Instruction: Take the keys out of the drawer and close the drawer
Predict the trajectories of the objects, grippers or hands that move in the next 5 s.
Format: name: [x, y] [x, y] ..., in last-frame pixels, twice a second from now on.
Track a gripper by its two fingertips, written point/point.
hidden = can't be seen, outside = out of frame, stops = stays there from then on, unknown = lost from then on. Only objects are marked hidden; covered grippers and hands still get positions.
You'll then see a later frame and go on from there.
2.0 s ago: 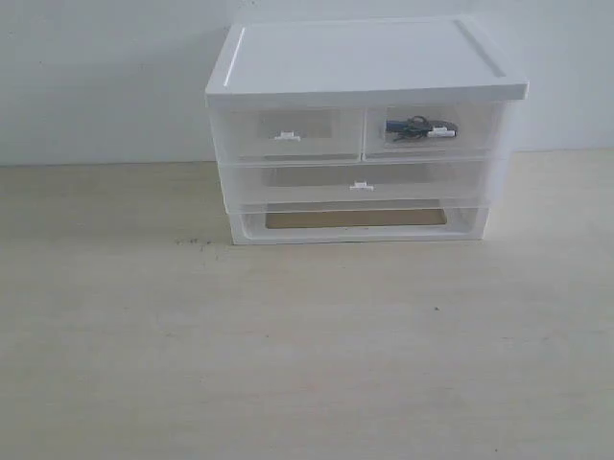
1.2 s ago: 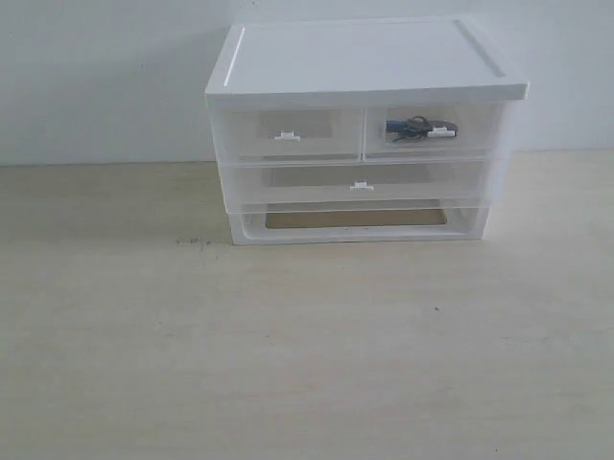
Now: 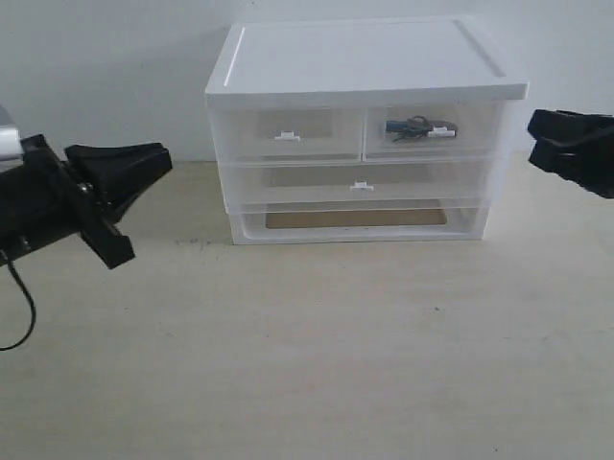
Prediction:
bunch of keys with blue fob: [420, 128] [420, 128] [420, 128] [420, 128] [420, 128] [420, 128] [420, 128] [420, 128] [419, 134] [417, 140] [416, 143]
robot's left gripper: [158, 156]/[161, 159] [221, 144]/[241, 169] [246, 120]/[263, 150] [255, 131]/[270, 161] stops
robot's right gripper: [531, 121]/[551, 122] [463, 128]/[491, 138] [464, 125]/[493, 135] [449, 133]/[477, 144] [423, 139]/[447, 155] [420, 125]/[440, 144] [431, 123]/[447, 140] [440, 137]/[443, 140] [437, 146]/[440, 147] [438, 160]/[438, 160] [439, 145]/[472, 153]

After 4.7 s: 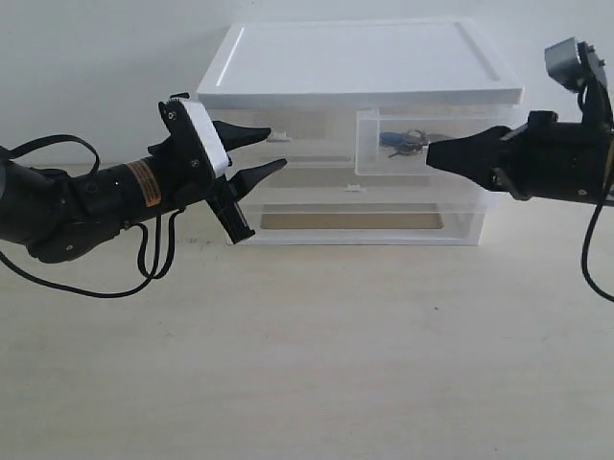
robot's right gripper: [431, 154]/[431, 154] [443, 172]/[472, 184] [434, 137]/[455, 157] [422, 134]/[442, 156] [422, 133]/[439, 152] [432, 162]/[437, 166] [427, 107]/[446, 108] [501, 69]/[547, 41] [442, 128]/[469, 94] [421, 150]/[440, 115] [415, 162]/[428, 135]

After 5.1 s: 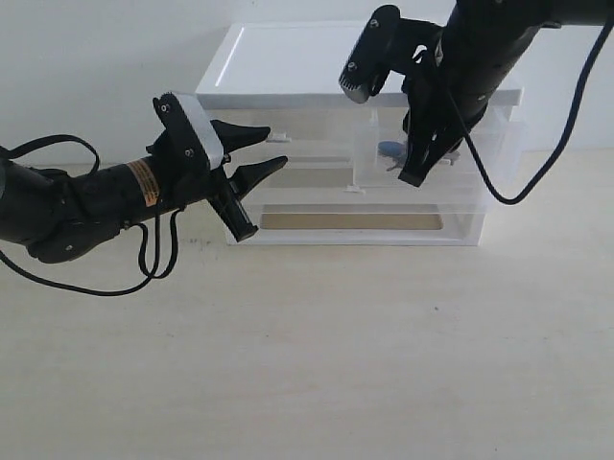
bunch of keys with blue fob: [418, 154] [420, 170] [430, 192] [434, 196] [436, 198] [436, 198] [436, 200] [436, 201] [448, 195] [456, 179] [452, 176]
small clear plastic drawer: [436, 148] [440, 156] [453, 171] [457, 174] stops
robot's right gripper: [418, 153]/[425, 138] [424, 168]/[429, 156] [444, 201]/[448, 189] [455, 208]/[470, 174] [448, 114]/[479, 82] [430, 154]/[459, 129] [404, 187]/[429, 164] [405, 201]/[429, 178] [433, 177]/[436, 174] [430, 160]/[431, 160] [437, 113]/[437, 113]

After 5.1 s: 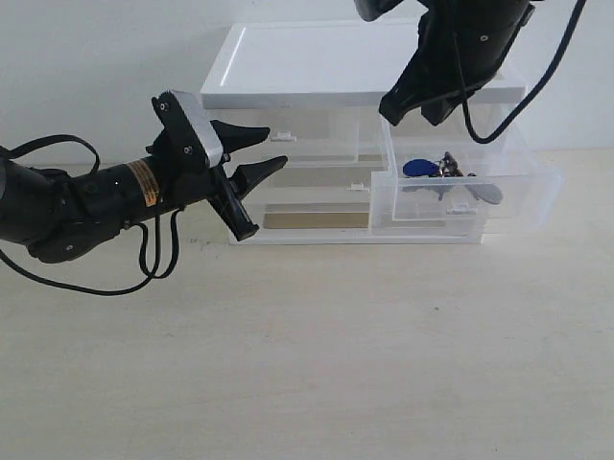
bunch of keys with blue fob: [451, 177] [451, 177] [451, 178] [453, 171] [468, 89] [428, 56] [358, 132] [324, 243] [330, 230] [340, 209] [342, 218]
robot's left gripper: [256, 135]/[274, 163] [256, 135]/[274, 163] [256, 135]/[274, 163] [256, 135]/[274, 163] [256, 135]/[274, 163] [252, 119]/[272, 148] outside outside stops
robot's right gripper: [432, 118]/[432, 117] [415, 169]/[450, 144] [417, 185]/[451, 162] [434, 164]/[436, 163] [454, 63]/[455, 62] outside [335, 90]/[336, 89] [294, 230]/[295, 229] [302, 197]/[303, 196] [304, 184]/[305, 183] [316, 175]/[316, 174]

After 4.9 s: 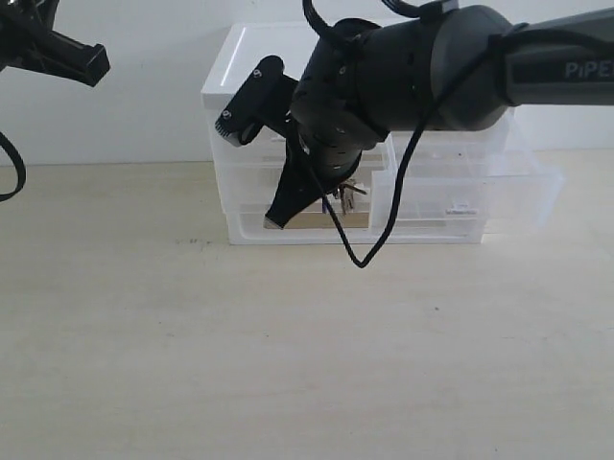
bunch of keys with blue fob: [343, 197] [337, 273] stops
small clear plastic drawer: [460, 175] [460, 175] [460, 175] [460, 175] [460, 175] [458, 167] [445, 152] [445, 144] [437, 131] stops
robot's right gripper: [315, 176]/[316, 175] [306, 190]/[329, 159] [307, 73]/[307, 73] [488, 171]/[488, 171] [507, 222]/[507, 222] [498, 190]/[498, 190] [461, 163]/[461, 163] [485, 140]/[485, 140] [435, 142]/[435, 142] [407, 149]/[407, 149] [474, 92]/[474, 92]

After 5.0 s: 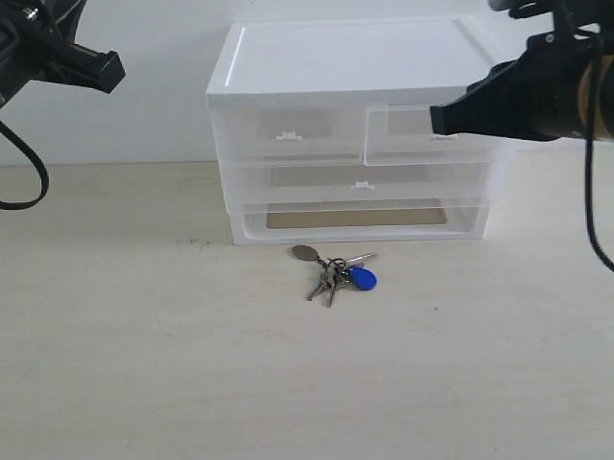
robot's left gripper: outside outside outside outside [117, 112]/[121, 114] outside outside stops
robot's right gripper: [474, 92]/[474, 92] [483, 154]/[483, 154] [455, 137]/[455, 137] [457, 97]/[457, 97] outside outside stops

